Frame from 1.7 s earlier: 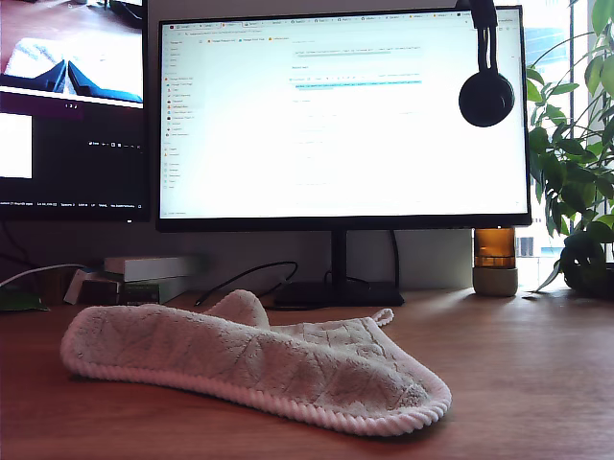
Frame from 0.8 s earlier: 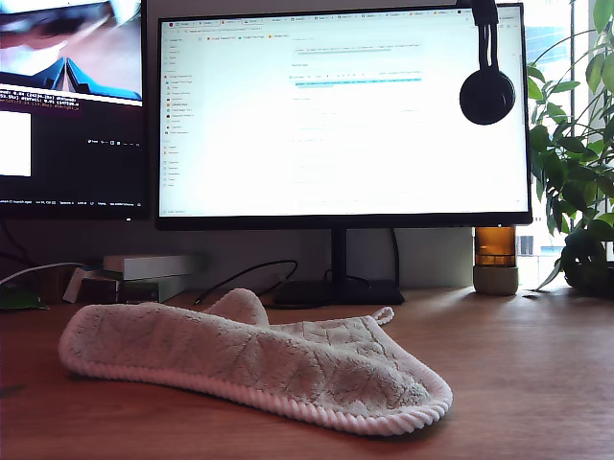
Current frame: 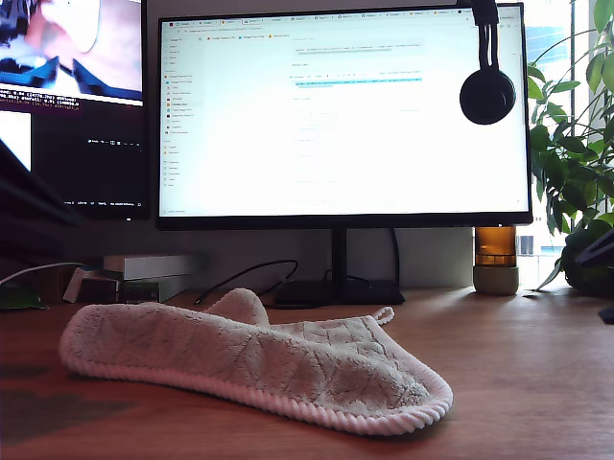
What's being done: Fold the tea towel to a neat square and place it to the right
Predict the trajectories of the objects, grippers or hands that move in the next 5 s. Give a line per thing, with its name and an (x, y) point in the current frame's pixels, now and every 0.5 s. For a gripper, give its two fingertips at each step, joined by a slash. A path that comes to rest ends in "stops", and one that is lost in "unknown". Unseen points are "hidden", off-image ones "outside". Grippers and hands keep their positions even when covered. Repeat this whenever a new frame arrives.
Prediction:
pale pink tea towel: (263, 358) (263, 358) (263, 358) (264, 358) (265, 358) (267, 358) (262, 360) (255, 368) (262, 387) (277, 398) (279, 402)
left gripper: (82, 223)/(65, 257) (92, 264)/(67, 300) (101, 305)/(68, 344) (109, 328)/(74, 363) (114, 325)/(88, 347) (119, 321)/(101, 330) (110, 315)/(96, 321) (89, 306)/(81, 310) (32, 342)/(22, 346) (23, 372)/(10, 377) (21, 387)/(4, 397)
right gripper: (578, 261)/(600, 314) (561, 284)/(589, 341) (544, 307)/(578, 367) (511, 328)/(551, 388) (454, 345)/(499, 401) (396, 362)/(447, 413) (398, 401)/(414, 426) (408, 410)/(416, 430) (486, 414)/(505, 425) (526, 444)/(546, 453) (545, 438)/(586, 458)

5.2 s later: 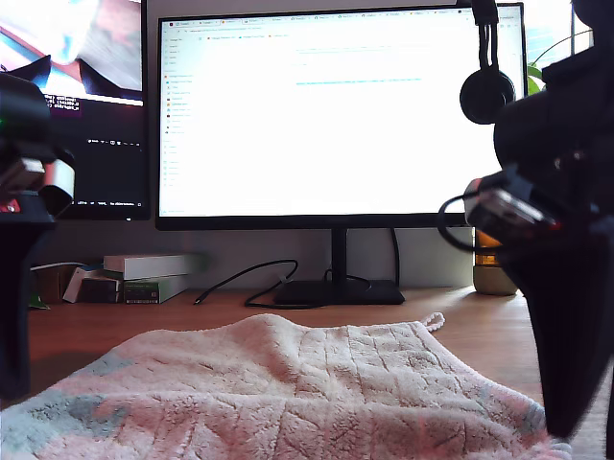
left gripper: (19, 394)/(0, 407) (125, 341)/(111, 351) (232, 298)/(222, 306) (288, 322)/(278, 331) (311, 370)/(300, 382) (312, 415)/(300, 422) (299, 452)/(286, 454) (287, 453)/(274, 458) (274, 341)/(263, 352) (243, 309)/(233, 318) (220, 260)/(210, 268)
right gripper: (557, 434)/(612, 458) (475, 373)/(504, 388) (401, 316)/(410, 322) (376, 314)/(383, 320) (356, 320)/(363, 326) (351, 328)/(359, 334) (358, 347)/(368, 352) (364, 351)/(374, 356) (367, 350)/(378, 355) (370, 349)/(381, 354) (364, 318)/(371, 324)

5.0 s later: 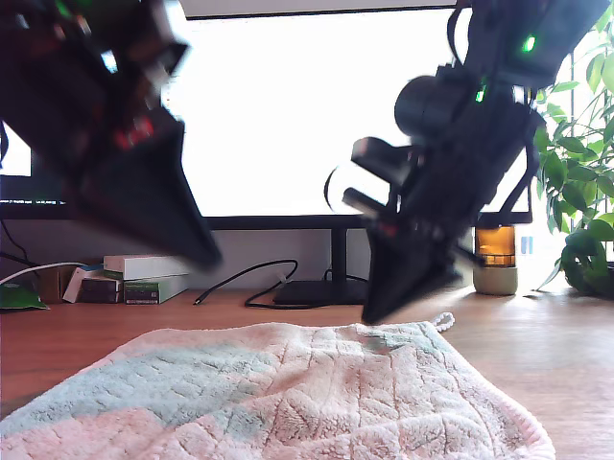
left gripper: (220, 260)/(210, 268) (199, 162)/(189, 172) (62, 193)/(54, 202) outside (2, 331)/(0, 359) (11, 330)/(0, 363) (23, 333)/(0, 373) (23, 352)/(0, 393) (22, 371)/(0, 414) (29, 402)/(0, 441) (36, 434)/(0, 458)
right gripper: (364, 318)/(371, 324) (366, 204)/(372, 210) (476, 217)/(484, 224) (517, 248)/(541, 263) (492, 322)/(540, 358) (473, 386)/(527, 429) (465, 424)/(514, 458) (458, 436)/(494, 458) (452, 448)/(473, 458) (446, 452)/(462, 458) (443, 451)/(459, 458)

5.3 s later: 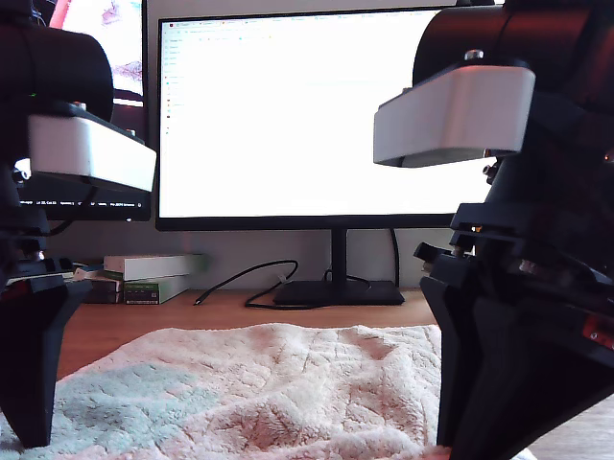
pale pink tea towel: (281, 403) (271, 405) (260, 407) (249, 409) (253, 411) (271, 417) (293, 424) (307, 415) (283, 416) (277, 410) (272, 404)
left gripper: (36, 445)/(0, 458) (24, 450)/(0, 458) (12, 455)/(0, 458) (0, 458)/(0, 458) (0, 448)/(0, 458) (0, 443)/(0, 458) (0, 441)/(0, 458) (17, 401)/(13, 417) (44, 358)/(35, 374) (69, 349)/(61, 363) (95, 340)/(87, 353)
right gripper: (442, 451)/(459, 458) (442, 450)/(459, 458) (442, 449)/(460, 458) (442, 448)/(460, 458) (513, 445)/(534, 458) (552, 398)/(573, 415) (581, 340)/(602, 359) (469, 324)/(483, 340) (428, 349)/(436, 360) (426, 357)/(435, 368) (424, 365)/(433, 376)

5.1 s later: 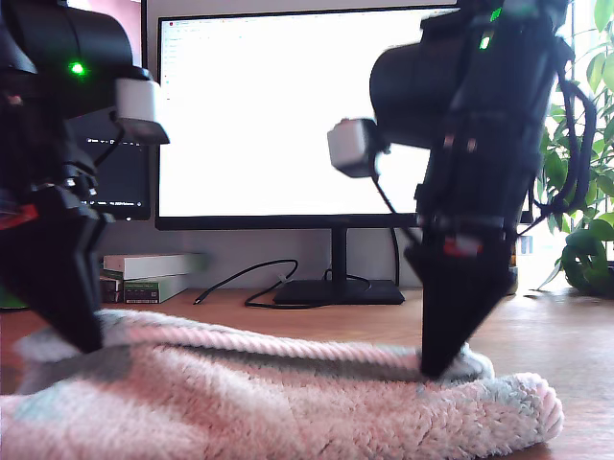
left gripper: (100, 338)/(92, 351) (100, 347)/(92, 360) (92, 364)/(83, 380) (92, 362)/(78, 387) (88, 352)/(73, 386) (87, 321)/(76, 346) (100, 297)/(92, 309) (132, 244)/(124, 252) (125, 244)/(116, 251) (105, 309)/(94, 317) (77, 411)/(62, 420)
right gripper: (424, 367)/(433, 378) (418, 369)/(427, 378) (411, 364)/(420, 373) (401, 356)/(409, 366) (393, 345)/(399, 357) (374, 302)/(378, 312) (367, 279)/(372, 287) (358, 237)/(365, 244) (364, 248)/(373, 254) (372, 277)/(381, 284) (374, 364)/(384, 371)

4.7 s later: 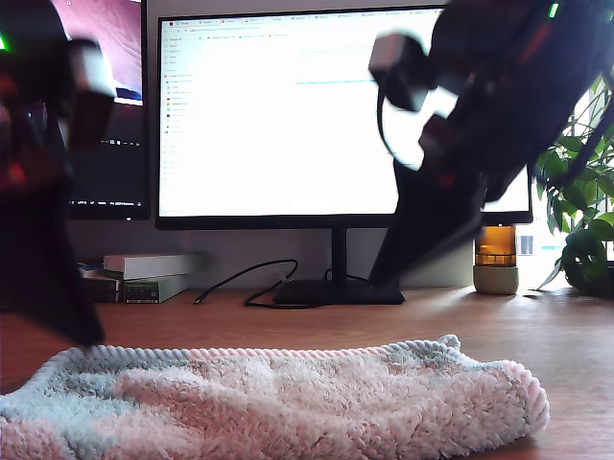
pale pink tea towel: (271, 404) (265, 402) (268, 392) (296, 375) (330, 373) (344, 378) (334, 384) (317, 389) (300, 393) (294, 392) (293, 392)
left gripper: (102, 338)/(90, 346) (79, 414)/(63, 422) (102, 406)/(85, 413) (153, 374)/(138, 379) (197, 356)/(185, 361) (222, 343)/(212, 348) (256, 337)/(247, 341) (274, 334)/(266, 338) (279, 333)/(271, 337) (280, 328)/(272, 333) (269, 287)/(262, 292)
right gripper: (371, 279)/(380, 286) (368, 367)/(379, 374) (374, 370)/(386, 375) (409, 364)/(422, 368) (442, 371)/(457, 373) (420, 380)/(441, 383) (377, 398)/(402, 404) (337, 412)/(364, 420) (307, 420)/(334, 428) (299, 419)/(324, 428) (310, 344)/(325, 351)

